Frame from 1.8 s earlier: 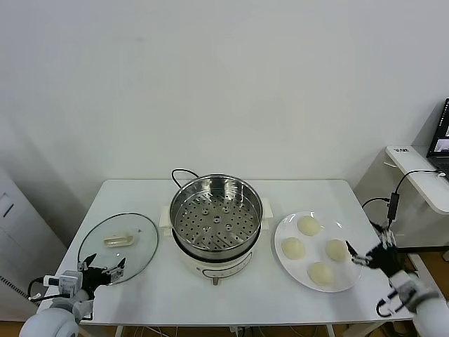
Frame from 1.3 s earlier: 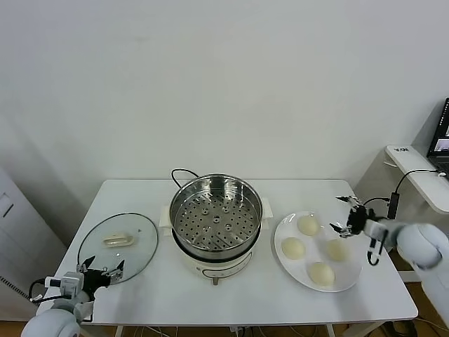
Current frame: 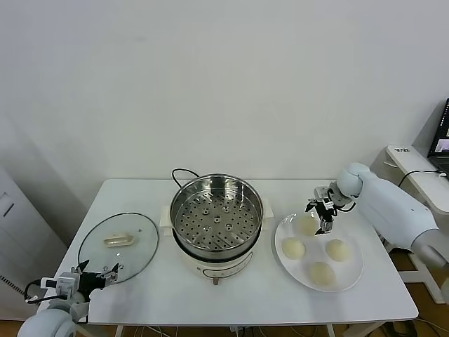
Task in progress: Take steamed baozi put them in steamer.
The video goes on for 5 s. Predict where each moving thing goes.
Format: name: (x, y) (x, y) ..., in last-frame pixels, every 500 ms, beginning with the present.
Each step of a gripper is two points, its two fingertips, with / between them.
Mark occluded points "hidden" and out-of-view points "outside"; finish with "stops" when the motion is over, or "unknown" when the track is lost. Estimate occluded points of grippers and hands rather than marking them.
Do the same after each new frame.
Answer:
white baozi: (309, 225) (307, 225) (305, 216) (276, 198) (243, 178) (227, 184) (222, 198) (220, 200) stops
robot's right gripper: (307, 213)/(315, 235) (304, 219)/(309, 233) (301, 205)/(305, 216) (267, 156)/(276, 167) (224, 167)/(238, 174) (217, 188)/(231, 192) (212, 199)/(226, 202) (209, 190)/(233, 197) (248, 176)/(273, 188) (282, 198)/(297, 220) (284, 219)/(293, 242)

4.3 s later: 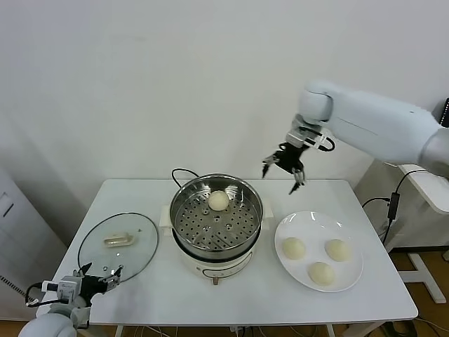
white baozi: (293, 248) (293, 248) (293, 248) (293, 248) (290, 240) (272, 203) (239, 192) (210, 205) (199, 215) (196, 218) (196, 218)
robot's right gripper: (271, 184)/(292, 203) (285, 210)/(296, 233) (287, 229)/(295, 252) (288, 239)/(293, 259) (292, 234)/(295, 246) (271, 190)/(274, 202) (226, 187)/(226, 200) (202, 205)/(202, 218) (195, 209)/(195, 228) (223, 188)/(226, 212) (290, 204)/(299, 229)

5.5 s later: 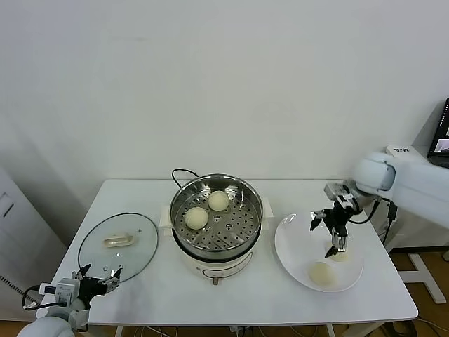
white baozi: (321, 274) (321, 274) (321, 274) (318, 250) (285, 206) (255, 198) (237, 216) (220, 234) (214, 237) stops
robot's right gripper: (312, 235)/(324, 261) (318, 255)/(330, 280) (318, 267)/(326, 283) (316, 245)/(322, 258) (275, 187)/(283, 199) (222, 197)/(236, 205) (205, 226)/(221, 227) (206, 240)/(223, 238) (202, 222)/(230, 224) (261, 181)/(284, 198) (329, 203)/(346, 225)

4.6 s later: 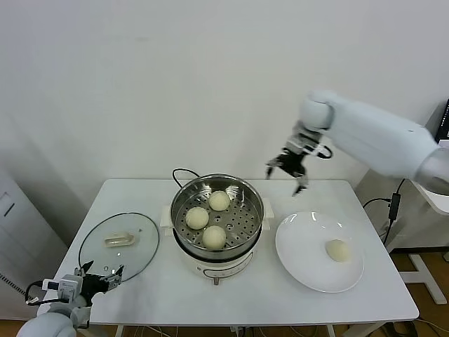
white baozi: (337, 250) (337, 250) (337, 250) (337, 250) (338, 242) (319, 231) (287, 216) (255, 201) (243, 211) (240, 216) (239, 216)
robot's left gripper: (94, 261)/(122, 266) (94, 259)/(122, 264) (93, 260)/(121, 264) (93, 260)/(121, 264) (93, 260)/(121, 264) (93, 259)/(122, 263) (93, 258)/(121, 263) (92, 259)/(120, 263) (90, 259)/(118, 263) (89, 259)/(118, 263) (88, 255)/(116, 258)
robot's right gripper: (278, 183)/(300, 201) (333, 209)/(349, 231) (334, 229)/(348, 252) (332, 240)/(342, 258) (335, 243)/(341, 253) (316, 208)/(320, 218) (279, 186)/(281, 196) (249, 192)/(250, 202) (241, 208)/(241, 218) (238, 198)/(237, 220) (242, 162)/(233, 183)

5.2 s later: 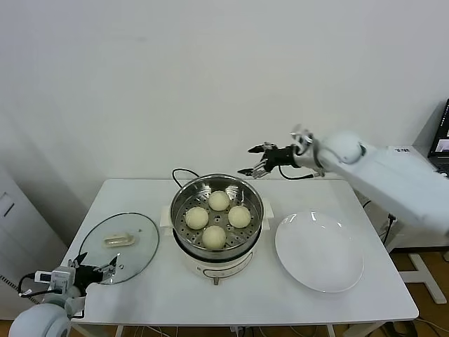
glass lid with cream handle: (119, 249) (119, 249) (119, 249) (119, 249) (119, 249) (119, 249) (115, 234) (112, 219) (108, 203) (143, 200) (182, 201)
robot's left gripper: (88, 253)/(116, 256) (80, 243)/(109, 248) (82, 234)/(104, 250) (101, 231)/(112, 250) (110, 226)/(115, 244) (113, 219)/(117, 234) (113, 222)/(115, 227) (101, 208)/(102, 209) (103, 180)/(104, 182) (139, 176)/(140, 177) (180, 177)/(181, 178)
robot's right gripper: (251, 152)/(239, 171) (297, 155)/(277, 167) (338, 194)/(314, 198) (351, 214)/(325, 216) (353, 223)/(327, 224) (354, 224)/(328, 225) (357, 220)/(331, 221) (359, 217)/(332, 219) (355, 218)/(329, 220) stops

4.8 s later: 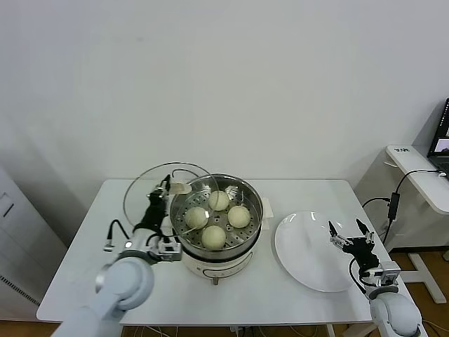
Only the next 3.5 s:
glass lid with cream handle: (171, 199) (203, 203) (217, 210) stops
robot's left gripper: (168, 175)/(169, 177) (200, 179)/(200, 180) (214, 185)/(214, 187) (216, 188)/(216, 190) (211, 186)/(212, 195) (201, 186)/(219, 210) (130, 187)/(157, 195) (102, 216)/(129, 217)
robot's right gripper: (356, 220)/(330, 222) (357, 223)/(331, 223) (356, 224)/(330, 225) (355, 224)/(329, 225) (353, 222)/(327, 223) (346, 214)/(321, 217) (345, 212)/(320, 215) (347, 222)/(321, 223)

